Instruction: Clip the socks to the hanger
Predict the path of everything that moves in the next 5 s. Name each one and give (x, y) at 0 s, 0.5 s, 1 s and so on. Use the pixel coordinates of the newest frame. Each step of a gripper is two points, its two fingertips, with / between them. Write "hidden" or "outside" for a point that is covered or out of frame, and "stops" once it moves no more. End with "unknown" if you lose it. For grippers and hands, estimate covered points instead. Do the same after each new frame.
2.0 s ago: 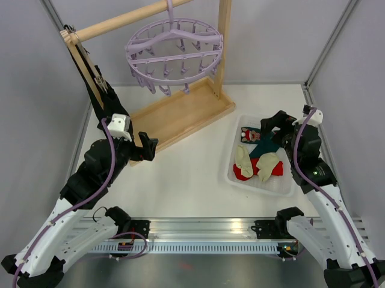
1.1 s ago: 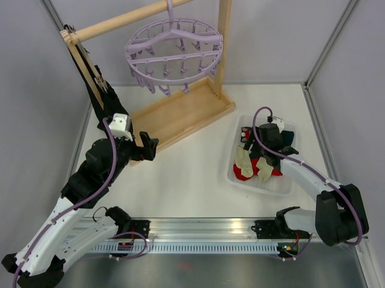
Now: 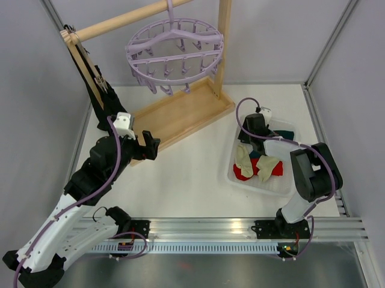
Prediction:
teal reindeer sock: (265, 136) (265, 136) (263, 121) (261, 107) (243, 110) (225, 113) (211, 116) (207, 116) (204, 116) (201, 116) (194, 117)
robot's left gripper: (137, 136)/(159, 139) (137, 136)/(159, 139) (147, 133)/(168, 138) (167, 118)/(185, 124) (199, 105)/(218, 115) (195, 102)/(215, 109) (194, 105)/(214, 112) (194, 105)/(213, 111) (197, 107)/(207, 110) (200, 108)/(200, 108) (191, 112)/(191, 112)
robot's right gripper: (242, 134)/(253, 138) (247, 137)/(251, 138) (254, 127)/(254, 127) (258, 98)/(258, 98) (235, 98)/(235, 98) (215, 102)/(215, 102) (208, 101)/(208, 101) (205, 102)/(205, 102) (203, 102)/(203, 102) (201, 103)/(201, 103) (199, 101)/(208, 106)

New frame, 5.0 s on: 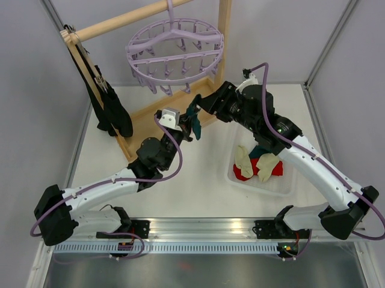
teal reindeer sock: (194, 116) (190, 120) (186, 124) (182, 128) (179, 132) (175, 136) (171, 140) (167, 144) stops
robot's left gripper: (193, 111)/(193, 111) (171, 125)/(171, 125) (163, 136)/(163, 136) (162, 139)/(162, 139) (162, 139)/(162, 139) (164, 139)/(164, 139) (163, 138)/(163, 138) (162, 138)/(162, 138) (160, 138)/(160, 138) stops
robot's right gripper: (199, 101)/(208, 106) (206, 88)/(219, 90) (196, 99)/(210, 93) (188, 101)/(198, 92) (181, 100)/(190, 91) (177, 93)/(187, 84) (178, 92)/(189, 83) (184, 92)/(195, 82) (185, 94)/(196, 84) (184, 95)/(195, 85) (194, 100)/(205, 91)

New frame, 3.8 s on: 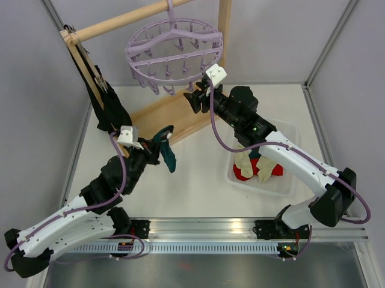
teal reindeer sock: (165, 146) (166, 145) (166, 144) (166, 143) (166, 142) (166, 141) (166, 140) (166, 139) (166, 137) stops
robot's left gripper: (161, 138)/(161, 138) (160, 137)/(160, 137) (158, 137)/(158, 137) (158, 137)/(158, 137) (158, 137)/(158, 137) (158, 136)/(158, 136) (158, 136)/(158, 136) (159, 136)/(159, 136) (166, 134)/(166, 134) (167, 129)/(167, 129) (167, 129)/(167, 129)
robot's right gripper: (185, 93)/(196, 83) (183, 96)/(194, 86) (186, 99)/(198, 89) (197, 96)/(209, 86) (190, 96)/(201, 85) (186, 88)/(196, 77) (184, 86)/(193, 78) (184, 85)/(189, 81) (190, 83)/(195, 81) (193, 88)/(199, 84) (195, 87)/(205, 81)

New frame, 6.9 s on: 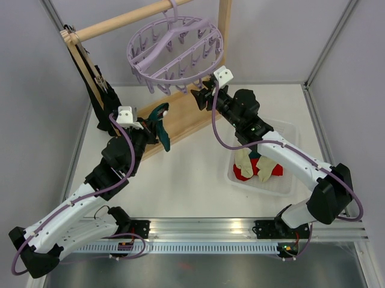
teal reindeer sock: (160, 124) (160, 124) (160, 124) (165, 126) (172, 128) (183, 129) stops
robot's left gripper: (155, 117)/(155, 117) (156, 116)/(156, 116) (156, 116)/(156, 116) (159, 117)/(159, 117) (171, 120)/(171, 120) (181, 122)/(181, 122) (182, 118)/(182, 118) (175, 114)/(175, 114) (174, 117)/(174, 117) (173, 116)/(173, 116) (171, 117)/(171, 117)
robot's right gripper: (192, 90)/(203, 82) (191, 83)/(203, 75) (190, 79)/(198, 74) (187, 82)/(193, 79) (187, 85)/(192, 83) (188, 84)/(193, 82) (180, 89)/(185, 86) (174, 89)/(179, 86) stops

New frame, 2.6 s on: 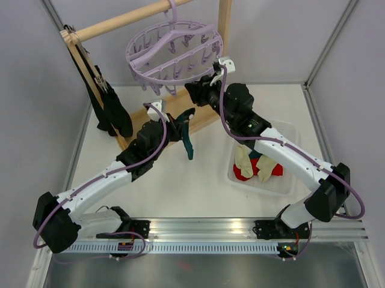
robot's left gripper: (183, 122)/(183, 122) (180, 116)/(180, 116) (175, 115)/(175, 115) (174, 117)/(174, 117) (172, 116)/(172, 116) (171, 117)/(171, 117) (172, 118)/(172, 118) (173, 118)/(173, 118) (174, 118)/(174, 118) (173, 117)/(173, 117) (173, 115)/(173, 115)
robot's right gripper: (186, 84)/(191, 83) (178, 89)/(182, 87) (174, 89)/(178, 86) (173, 89)/(177, 86) (171, 90)/(175, 87) stops

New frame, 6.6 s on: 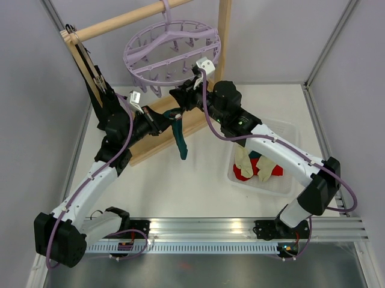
robot's right gripper: (171, 91)/(175, 88) (172, 90)/(176, 87) (171, 91)/(177, 88) (170, 92)/(176, 89) (169, 93)/(177, 89) (171, 94)/(180, 89) (175, 92)/(185, 87) stops

